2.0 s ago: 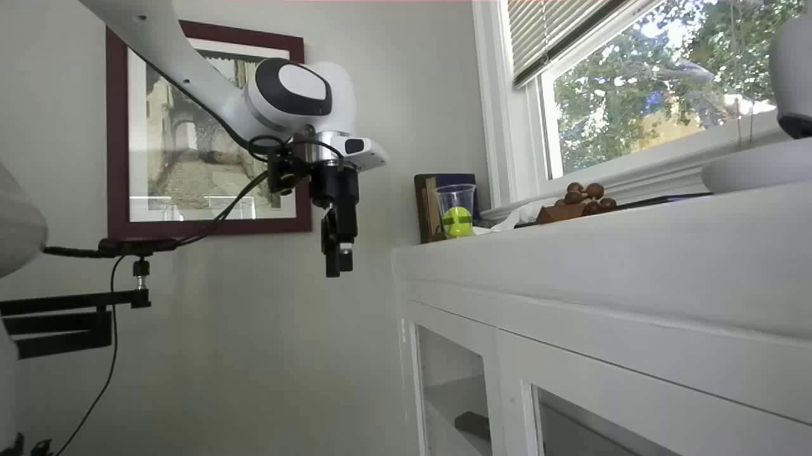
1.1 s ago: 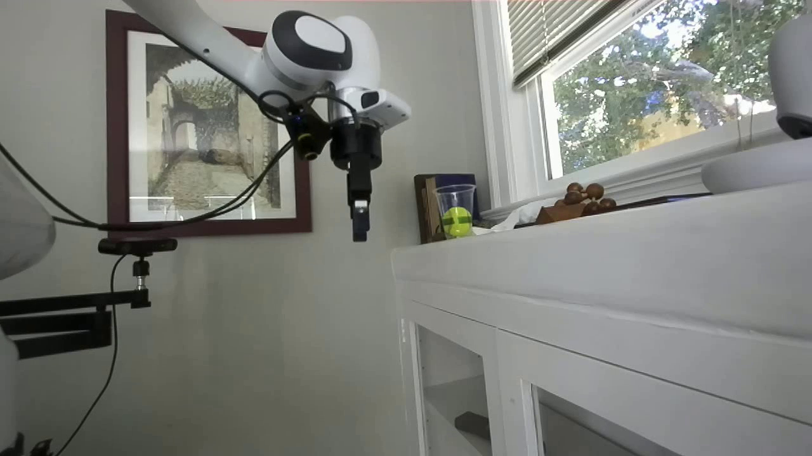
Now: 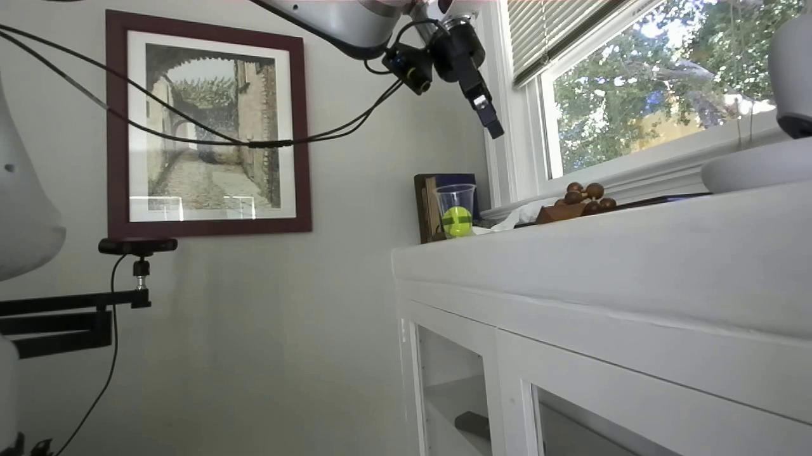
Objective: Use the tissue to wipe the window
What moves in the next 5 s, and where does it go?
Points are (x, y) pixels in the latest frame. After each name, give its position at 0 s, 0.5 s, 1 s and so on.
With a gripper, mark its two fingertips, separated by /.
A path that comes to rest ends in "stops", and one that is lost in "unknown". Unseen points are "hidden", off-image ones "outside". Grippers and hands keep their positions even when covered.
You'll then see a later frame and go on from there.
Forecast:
white tissue: (516, 218) (516, 218) (516, 218) (516, 218) (516, 218) (516, 218) (516, 218) (519, 218) (517, 218) (518, 208) (539, 175)
gripper: (493, 123)/(500, 135) (507, 137)/(508, 137) (507, 172)/(511, 169) (499, 196)/(505, 193) (498, 199)/(505, 196) (508, 199)/(513, 193) (516, 210)/(521, 203) (523, 220)/(525, 213) (523, 219)/(524, 218) (519, 206)/(519, 206) (536, 166)/(536, 166)

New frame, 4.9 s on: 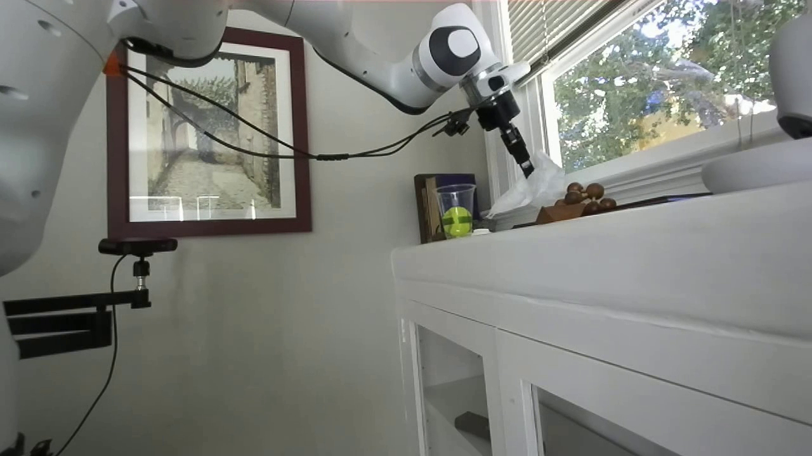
white tissue: (533, 187) (557, 141) (563, 123) (569, 106) (570, 105) (570, 107) (553, 121) (542, 125) (568, 94) (624, 64) (634, 73)
gripper: (532, 177)/(532, 176) (550, 136)/(550, 136) (555, 95)/(555, 95) (559, 96)/(559, 96) (571, 101)/(570, 101) (570, 103)/(569, 103) (552, 109)/(552, 109) (544, 114)/(543, 114) (567, 88)/(566, 88) (627, 55)/(626, 55) (632, 66)/(632, 66)

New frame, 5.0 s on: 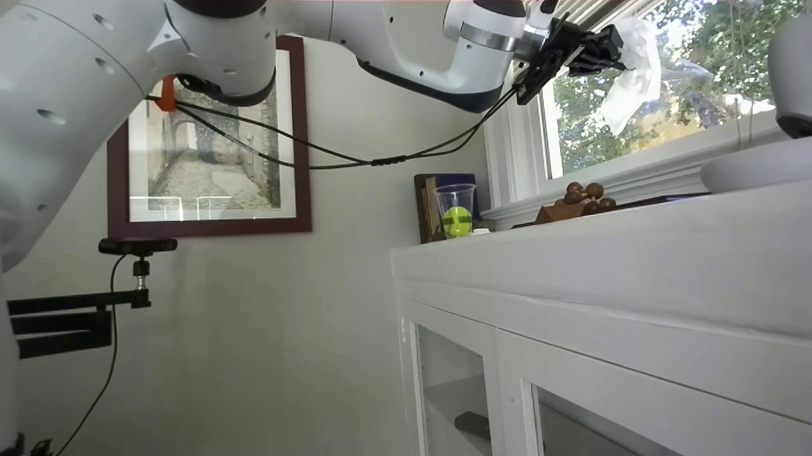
white tissue: (634, 73) (592, 101) (549, 129) (552, 130) (587, 111) (621, 92) (604, 109) (569, 132) (553, 145) (564, 144) (595, 124)
gripper: (632, 66)/(632, 66) (624, 72)/(624, 72) (544, 123)/(544, 124) (542, 134)/(541, 135) (575, 117)/(574, 117) (619, 85)/(619, 85) (604, 104)/(604, 104) (569, 129)/(569, 129) (540, 144)/(540, 144) (563, 144)/(563, 144) (594, 122)/(593, 122)

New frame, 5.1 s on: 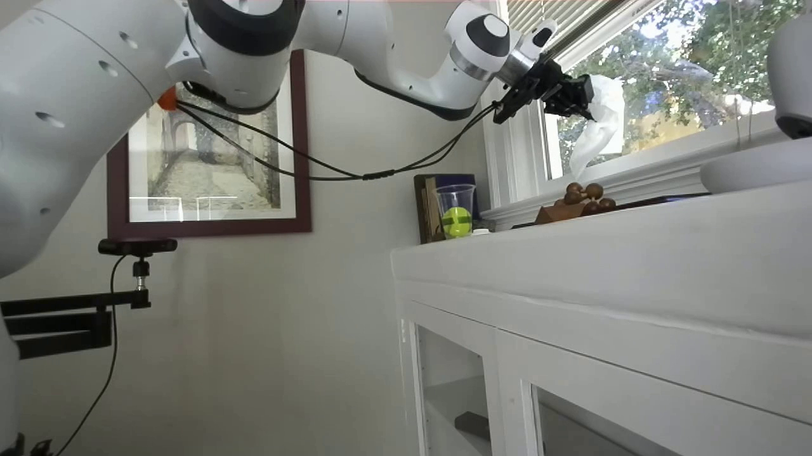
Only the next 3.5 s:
white tissue: (599, 122) (575, 129) (521, 162) (514, 171) (510, 187) (509, 206) (509, 216) (509, 218)
gripper: (598, 118)/(598, 118) (569, 126)/(569, 126) (520, 153)/(520, 153) (516, 161)/(515, 161) (508, 178)/(507, 178) (506, 203)/(506, 203) (509, 219)/(509, 219) (518, 214)/(511, 212)

